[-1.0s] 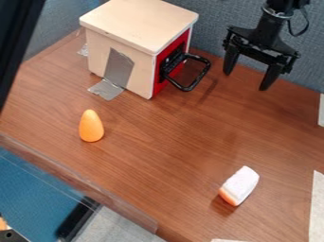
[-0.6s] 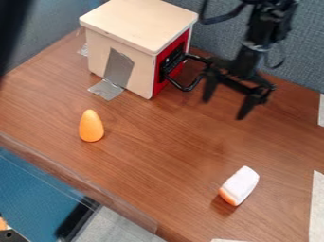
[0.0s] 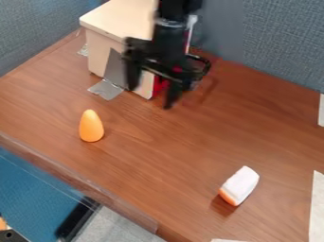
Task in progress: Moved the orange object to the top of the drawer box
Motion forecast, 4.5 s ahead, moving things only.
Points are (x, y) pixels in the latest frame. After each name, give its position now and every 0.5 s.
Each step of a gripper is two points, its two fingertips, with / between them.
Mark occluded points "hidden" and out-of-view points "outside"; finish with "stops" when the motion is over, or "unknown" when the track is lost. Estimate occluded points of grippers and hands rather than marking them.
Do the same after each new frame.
orange egg-shaped toy: (91, 126) (91, 126) (91, 126) (87, 127) (89, 112) (109, 68) (130, 28) (126, 25) (126, 21) (129, 16)
black robot gripper: (132, 90)/(167, 108) (83, 98)/(117, 115) (67, 110)/(99, 127) (68, 121)/(97, 136) (75, 112)/(102, 125) (94, 72)/(124, 80) (116, 33)/(145, 39) (112, 31)/(139, 37) (111, 26)/(138, 32) (115, 22)/(142, 27)

